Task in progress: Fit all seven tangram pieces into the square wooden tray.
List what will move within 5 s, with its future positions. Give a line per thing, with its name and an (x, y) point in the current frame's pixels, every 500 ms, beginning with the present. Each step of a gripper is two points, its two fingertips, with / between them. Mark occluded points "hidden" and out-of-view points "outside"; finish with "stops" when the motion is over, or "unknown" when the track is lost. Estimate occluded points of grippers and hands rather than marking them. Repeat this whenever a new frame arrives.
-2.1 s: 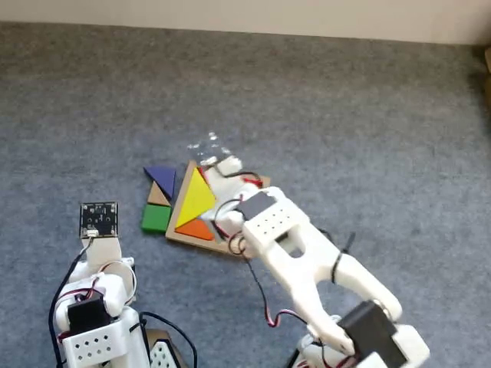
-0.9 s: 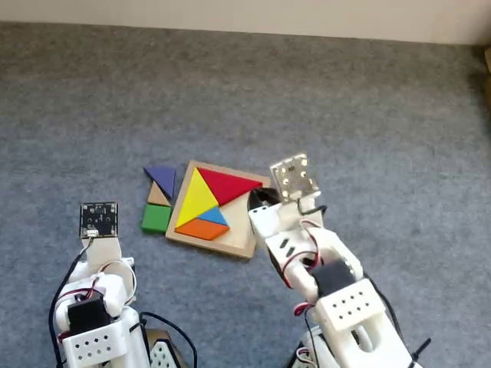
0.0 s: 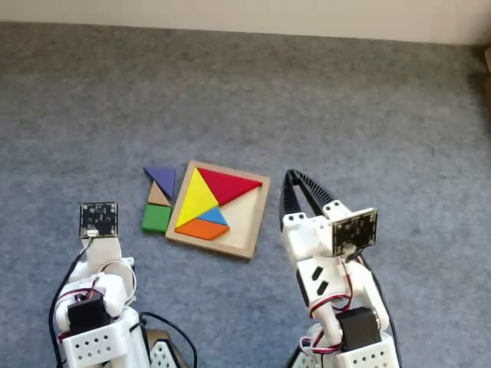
left gripper: (104, 274)/(112, 274) (104, 274)/(112, 274) (104, 274)/(112, 274) (104, 274)/(112, 274) (104, 274)/(112, 274) (104, 274)/(112, 274) (104, 274)/(112, 274) (108, 274)/(116, 274) (118, 272)/(126, 273) (109, 265)/(117, 265) (110, 249)/(119, 251)
right gripper: (288, 171)/(293, 169) (285, 181)/(291, 179) (295, 214)/(302, 212) (302, 239)/(308, 238) (308, 265)/(315, 263) (308, 265)/(315, 263) (311, 264)/(318, 263) (316, 263)/(323, 262) stops

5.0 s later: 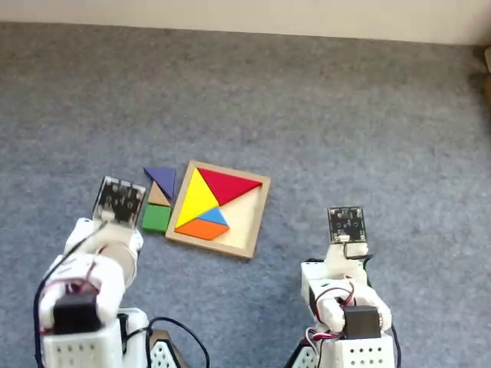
green square piece: (156, 219) (156, 219) (156, 219) (156, 219) (154, 219) (152, 219) (153, 219) hidden hidden (239, 195) (240, 207)
left gripper: (110, 249)/(119, 251) (120, 233)/(136, 237) (129, 219)/(153, 224) (135, 211)/(167, 219) (135, 212)/(168, 219) (136, 215)/(168, 222) (138, 215)/(168, 223) (141, 199)/(169, 208) (180, 192)/(205, 204) (228, 187)/(249, 204) (229, 198)/(250, 216)

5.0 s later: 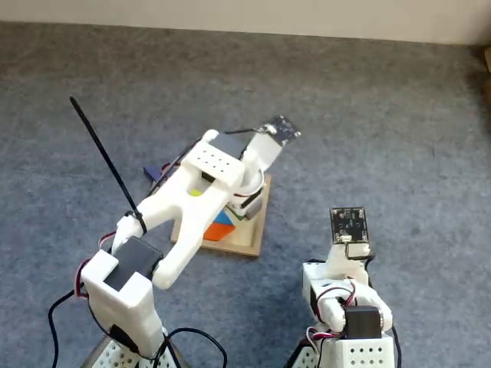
left gripper: (229, 198)/(250, 216) (229, 201)/(249, 219) (225, 201)/(246, 219) (223, 202)/(247, 223) (220, 201)/(244, 222) (209, 193)/(234, 212) (172, 175)/(197, 185) (140, 183)/(166, 182) (142, 195)/(170, 194) (141, 201)/(174, 201) (142, 201)/(169, 201)

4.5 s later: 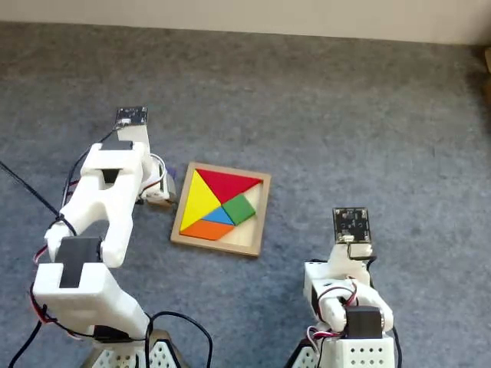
small tan triangle piece: (157, 196) (157, 199) (156, 202) hidden hidden hidden hidden hidden hidden hidden (254, 195)
left gripper: (141, 201)/(174, 201) (142, 201)/(169, 201) (142, 202)/(164, 202) (164, 195)/(184, 197) (191, 188)/(211, 192) (218, 180)/(237, 186) (231, 184)/(250, 190) (241, 191)/(259, 195) (243, 193)/(260, 198) stops

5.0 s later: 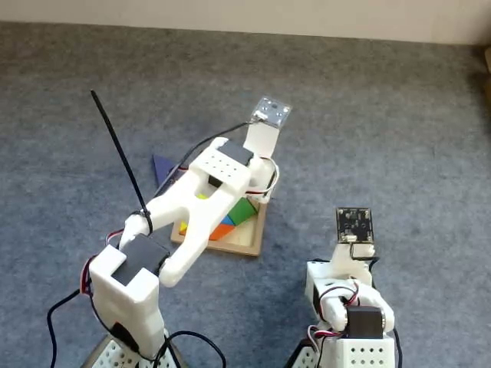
purple triangle piece: (163, 173) hidden hidden hidden hidden (163, 173) (163, 173) (163, 173) (162, 175) (162, 179) (180, 190)
left gripper: (242, 193)/(264, 199) (218, 179)/(241, 183) (194, 165)/(217, 167) (175, 163)/(202, 164) (159, 164)/(189, 164) (149, 165)/(183, 166) (150, 166)/(186, 171) (151, 167)/(182, 169) (151, 169)/(179, 171) (152, 172)/(181, 176) (170, 182)/(197, 189)

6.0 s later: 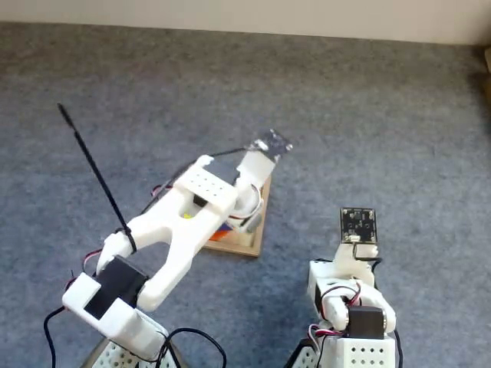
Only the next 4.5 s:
green square piece: hidden hidden hidden hidden hidden hidden (239, 210) (238, 208) (236, 203) (235, 201)
small tan triangle piece: hidden hidden hidden hidden hidden hidden (254, 195) (253, 193) (250, 188) (249, 186)
purple triangle piece: (239, 220) (240, 226) (242, 232) (242, 232) (242, 233) (242, 233) (242, 233) (242, 231) (240, 227) (239, 225)
left gripper: (229, 210)/(250, 227) (231, 216)/(251, 233) (234, 223)/(252, 241) (234, 223)/(254, 243) (232, 223)/(256, 247) (226, 217)/(250, 240) (216, 206)/(238, 226) (211, 202)/(233, 221) (204, 201)/(225, 218) (202, 205)/(223, 222)

